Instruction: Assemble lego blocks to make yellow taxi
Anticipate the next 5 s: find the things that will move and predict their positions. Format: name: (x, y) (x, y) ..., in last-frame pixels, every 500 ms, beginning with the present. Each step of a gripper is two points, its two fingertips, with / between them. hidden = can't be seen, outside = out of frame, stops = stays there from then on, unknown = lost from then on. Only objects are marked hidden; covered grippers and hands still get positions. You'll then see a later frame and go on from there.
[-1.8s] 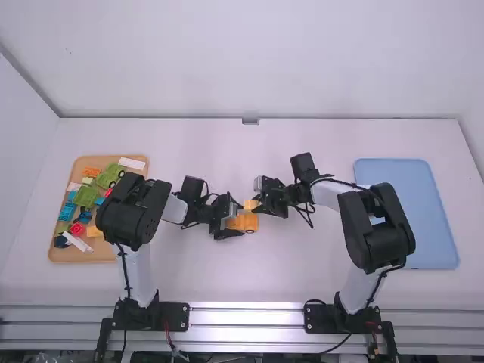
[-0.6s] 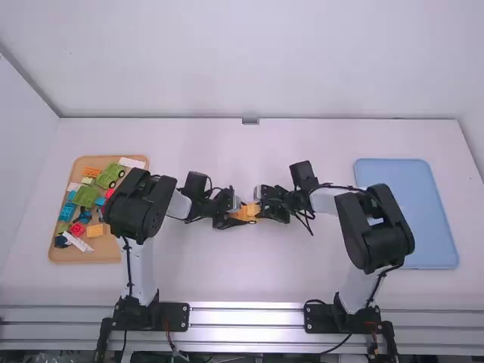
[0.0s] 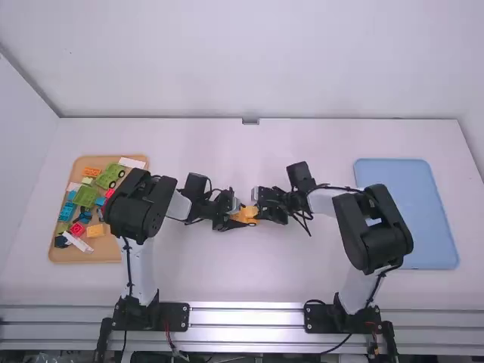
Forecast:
robot's left gripper: (246, 209)/(246, 225) (246, 209)/(247, 225) (247, 209)/(247, 226) (247, 209)/(247, 226) (247, 210)/(247, 226) (246, 209)/(246, 225) (247, 211)/(247, 227) (247, 205)/(248, 233) (218, 189)/(230, 217) (163, 176)/(194, 191) (102, 184)/(137, 172)
robot's right gripper: (254, 215)/(254, 207) (254, 218)/(254, 209) (254, 221)/(253, 204) (259, 212)/(259, 212) (254, 212)/(254, 212) (250, 214)/(250, 214) (253, 214)/(253, 214) (259, 201)/(261, 171) (256, 202)/(258, 172) (238, 188)/(242, 157) (221, 182)/(221, 148)

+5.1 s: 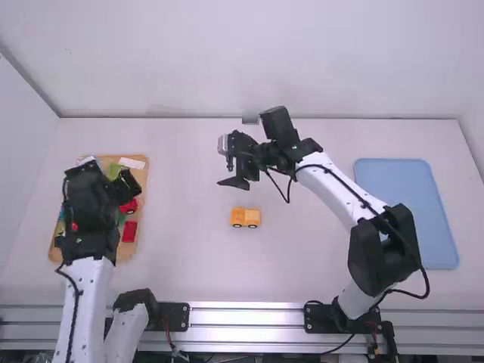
yellow sloped lego block: hidden (95, 231) (95, 231) (95, 231) (95, 231) (95, 231) (96, 231) (96, 231) hidden hidden (198, 160)
robot's left gripper: (95, 186)/(129, 171) (77, 200)/(105, 177) (64, 216)/(84, 186) (65, 242)/(76, 213) (82, 245)/(92, 217) (88, 242)/(96, 219) (97, 241)/(101, 223) (100, 239)/(102, 225) (101, 235)/(102, 227) (96, 231)/(100, 223) (152, 159)/(160, 158)
robot's right gripper: (219, 181)/(219, 148) (220, 180)/(220, 146) (220, 177)/(222, 143) (222, 176)/(223, 142) (222, 176)/(224, 142) (224, 177)/(226, 144) (226, 176)/(228, 142) (226, 176)/(228, 143) (227, 177)/(229, 144) (228, 175)/(231, 142) (236, 161)/(242, 131)

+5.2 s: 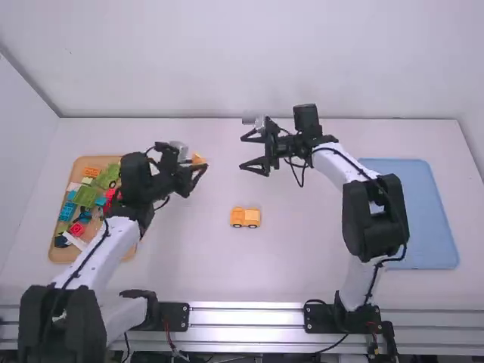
yellow sloped lego block: (198, 160) (214, 161) (229, 162) (232, 161) (232, 161) (241, 165) (250, 169) hidden (219, 211) (217, 216) (215, 219)
robot's left gripper: (196, 161)/(203, 165) (233, 164)/(236, 173) (236, 163)/(239, 171) (236, 162)/(238, 170) (236, 163)/(239, 171) (232, 159)/(241, 183) (201, 160)/(225, 167) (137, 148)/(172, 142) (106, 195)/(139, 179) (95, 205)/(128, 184) (96, 205)/(128, 184)
robot's right gripper: (239, 165)/(241, 139) (237, 170)/(231, 150) (235, 169)/(231, 153) (230, 168)/(227, 157) (230, 167)/(228, 158) (233, 154)/(234, 146) (258, 167)/(264, 162) (234, 169)/(238, 161) (207, 205)/(207, 197) (209, 217)/(209, 209) (205, 221)/(205, 213)

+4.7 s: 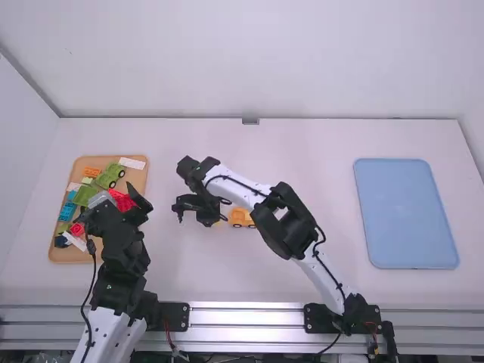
robot's left gripper: (95, 205)/(128, 184) (96, 205)/(128, 184) (107, 196)/(141, 181) (141, 177)/(176, 178) (190, 162)/(213, 181) (204, 161)/(221, 184) (191, 155)/(212, 175) (188, 164)/(208, 186) (217, 192)/(220, 220) (208, 197)/(212, 224) (209, 204)/(215, 228)
robot's right gripper: (208, 222)/(207, 215) (208, 230)/(207, 205) (203, 198)/(205, 170) (218, 156)/(231, 132) (228, 151)/(244, 129) (234, 147)/(252, 126) (239, 159)/(259, 139) (259, 182)/(280, 158) (270, 205)/(278, 176) (262, 205)/(267, 175) (259, 205)/(264, 176)

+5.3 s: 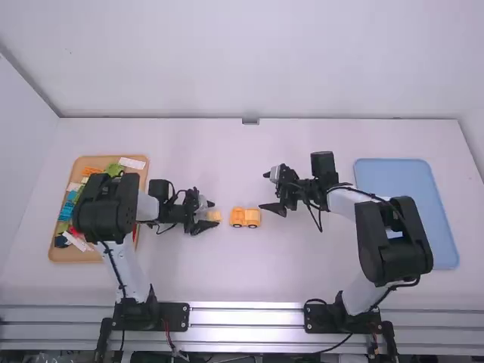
robot's left gripper: (215, 205)/(218, 224) (213, 207)/(216, 224) (214, 213)/(216, 222) (212, 199)/(215, 209) (212, 199)/(217, 215) (211, 200)/(215, 215) (212, 205)/(215, 217) (215, 207)/(216, 214) (211, 205)/(214, 218) (210, 208)/(212, 216) (211, 205)/(213, 213)
robot's right gripper: (259, 205)/(264, 176) (259, 204)/(263, 174) (259, 203)/(264, 174) (260, 208)/(265, 179) (260, 210)/(265, 181) (252, 215)/(254, 185) (253, 212)/(256, 182) (252, 213)/(255, 183) (252, 212)/(256, 183) (252, 212)/(256, 183) (258, 207)/(264, 179)

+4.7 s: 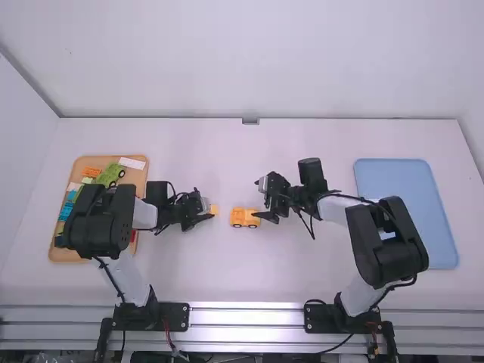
yellow sloped lego block: (210, 210) (219, 209) (228, 207) (233, 211) (238, 214) stops
robot's left gripper: (211, 207)/(213, 214) (214, 204)/(215, 212) (229, 204)/(229, 212) (234, 206)/(234, 215) (238, 211)/(237, 219) (239, 210)/(239, 218) (239, 209)/(239, 217) (236, 209)/(236, 217) (238, 209)/(238, 217) (238, 212)/(238, 220) (235, 212)/(235, 220)
robot's right gripper: (252, 213)/(255, 183) (262, 213)/(267, 185) (253, 226)/(255, 198) (243, 230)/(245, 202) (245, 226)/(246, 203) (244, 224)/(245, 209) stops

